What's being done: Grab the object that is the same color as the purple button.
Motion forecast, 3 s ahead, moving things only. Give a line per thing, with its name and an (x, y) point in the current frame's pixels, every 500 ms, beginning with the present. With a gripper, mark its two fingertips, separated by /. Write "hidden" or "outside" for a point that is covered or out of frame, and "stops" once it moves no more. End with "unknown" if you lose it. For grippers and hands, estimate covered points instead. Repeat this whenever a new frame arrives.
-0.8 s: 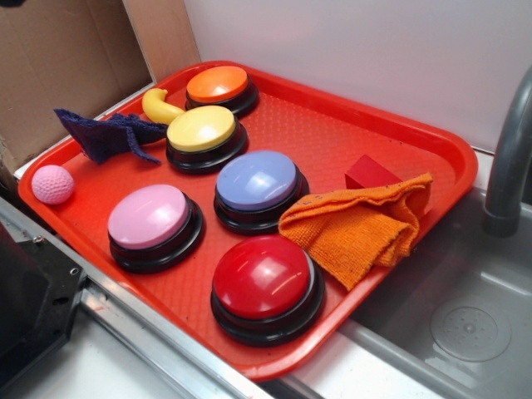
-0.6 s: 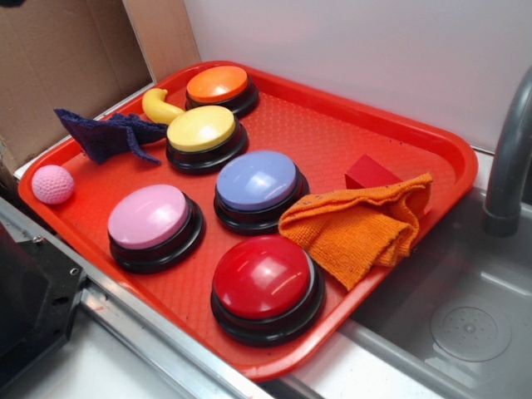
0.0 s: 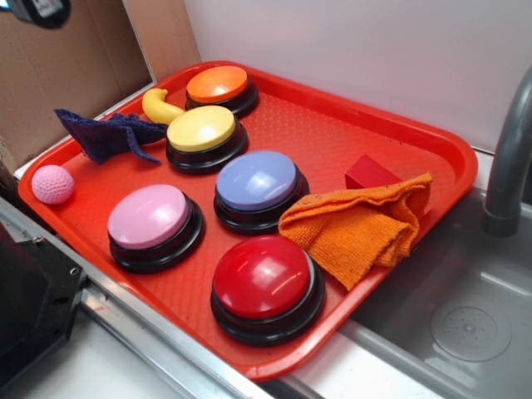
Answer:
dark purple cloth: (110, 136) (110, 136) (110, 136) (110, 136) (110, 136) (108, 139) (99, 121)
robot's right gripper: (16, 3)/(59, 16) (65, 46)/(101, 66) (97, 80)/(117, 110) (104, 101)/(120, 138) (104, 121)/(120, 156) (109, 130)/(118, 149) (106, 119)/(116, 127)

